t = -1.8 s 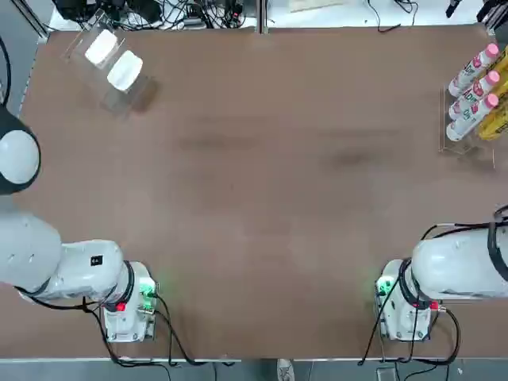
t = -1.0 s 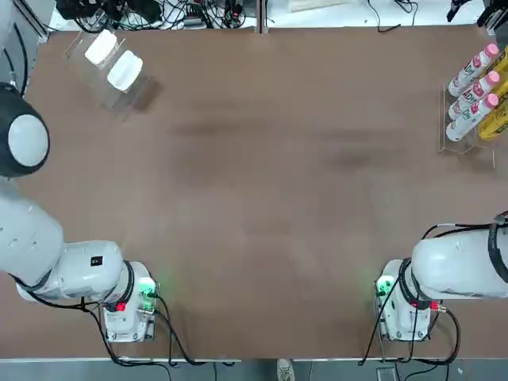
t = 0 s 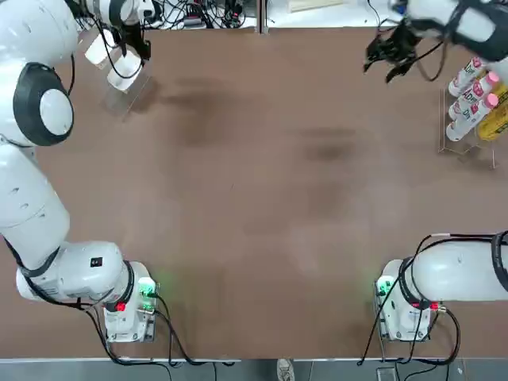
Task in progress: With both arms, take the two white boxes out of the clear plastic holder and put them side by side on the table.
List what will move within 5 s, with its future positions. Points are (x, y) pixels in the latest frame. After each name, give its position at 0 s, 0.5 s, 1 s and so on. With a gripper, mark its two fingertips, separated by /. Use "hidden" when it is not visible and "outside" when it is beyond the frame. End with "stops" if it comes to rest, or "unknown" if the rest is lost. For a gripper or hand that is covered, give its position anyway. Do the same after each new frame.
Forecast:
wide white box: (125, 71) (125, 71) (124, 71) (129, 70) (152, 76) (196, 96) (240, 116) (267, 127) (275, 127) stops
left gripper: (124, 55)/(145, 62) (125, 70)/(143, 80) (126, 81)/(139, 89) (133, 76)/(142, 83) (155, 78)/(165, 84) (197, 96)/(208, 103) (239, 115)/(251, 121) (265, 126)/(277, 132) (269, 124)/(289, 126) (240, 94)/(264, 95) (196, 76)/(219, 79)
right gripper: (364, 71)/(387, 82) (346, 84)/(367, 95) (334, 92)/(354, 103) (332, 92)/(352, 103) (332, 91)/(352, 103) (331, 91)/(352, 103) (331, 91)/(352, 103) (331, 91)/(352, 103) (331, 91)/(352, 103) (330, 91)/(350, 103) (317, 95)/(334, 109)

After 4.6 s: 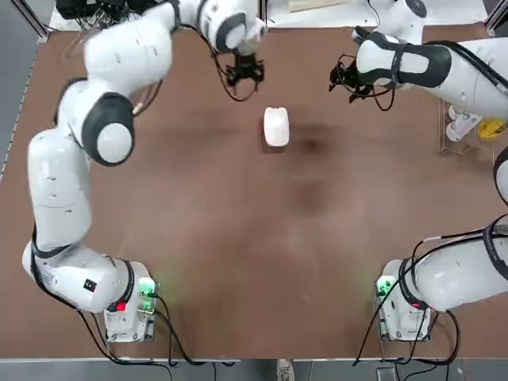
wide white box: (276, 127) (276, 127) (276, 127) (276, 127) (276, 127) (275, 127) (272, 125) (277, 117) (307, 86) (331, 67) (334, 69)
narrow white box: (101, 47) (101, 47) (101, 47) (101, 47) (101, 47) (100, 48) (109, 47) (152, 50) (195, 74) (237, 100) (258, 122)
left gripper: (233, 87)/(257, 87) (187, 73)/(210, 78) (142, 58)/(162, 68) (97, 44)/(115, 58) (98, 50)/(113, 63) (102, 55)/(110, 61) (113, 52)/(121, 56) (154, 50)/(163, 55) (196, 71)/(205, 76) (237, 96)/(246, 101) (257, 118)/(267, 123)
right gripper: (329, 90)/(350, 102) (314, 96)/(330, 110) (298, 102)/(310, 118) (282, 108)/(291, 126) (278, 115)/(287, 134) (275, 120)/(280, 135) (279, 119)/(279, 135) (284, 110)/(285, 126) (315, 78)/(316, 95) (340, 60)/(340, 78) (343, 64)/(341, 80)

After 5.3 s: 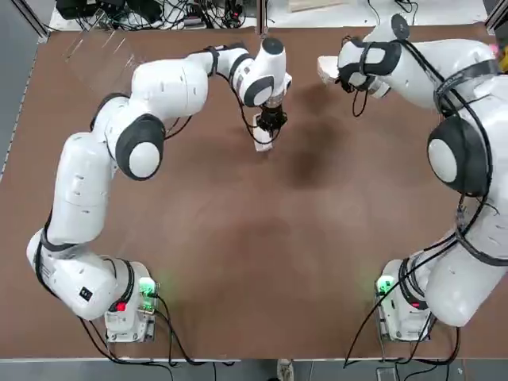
wide white box: (332, 70) (331, 75) (330, 80) (326, 83) (322, 85) (321, 86) (321, 86) (321, 86) (321, 86) hidden hidden
left gripper: (262, 128)/(272, 133) (252, 105)/(268, 105) (242, 81)/(264, 78) (206, 52)/(231, 46) (174, 32)/(200, 25) outside outside outside outside outside outside
right gripper: (340, 67)/(337, 82) (335, 71)/(333, 86) (331, 76)/(329, 91) (325, 78)/(323, 94) (320, 78)/(320, 95) (317, 75)/(321, 97) (319, 68)/(328, 92) (327, 56)/(339, 79) (301, 75)/(321, 86) (282, 91)/(297, 105) (271, 104)/(281, 121)

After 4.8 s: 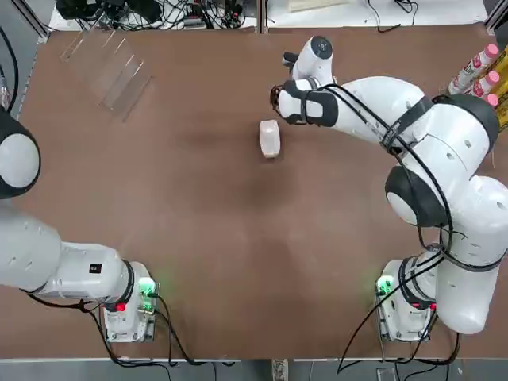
narrow white box: (270, 138) (270, 138) (270, 138) (270, 138) (270, 137) (272, 125) (294, 86) (335, 64) (365, 52) (374, 66) (367, 80)
right gripper: (271, 101)/(282, 117) (271, 109)/(279, 127) (270, 118)/(277, 137) (269, 126)/(275, 147) (270, 128)/(273, 144) (275, 116)/(276, 132) (301, 77)/(301, 93) (344, 58)/(341, 73) (374, 49)/(370, 63) (380, 64)/(377, 77) (370, 76)/(367, 89)

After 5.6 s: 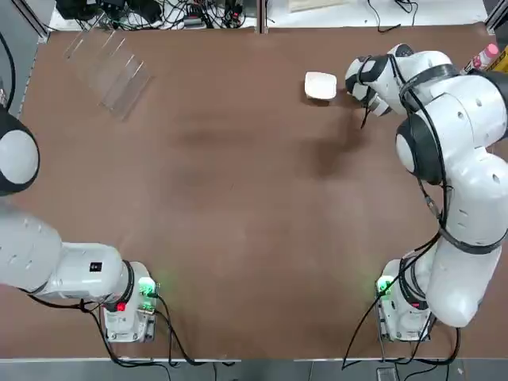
right gripper: (361, 80)/(358, 94) (357, 81)/(355, 95) (357, 81)/(355, 95) (357, 79)/(355, 96) (357, 77)/(356, 98) (356, 76)/(356, 97) (356, 72)/(357, 92) (363, 55)/(368, 77) (373, 32)/(387, 56) (377, 32)/(400, 45) (387, 11)/(412, 24)

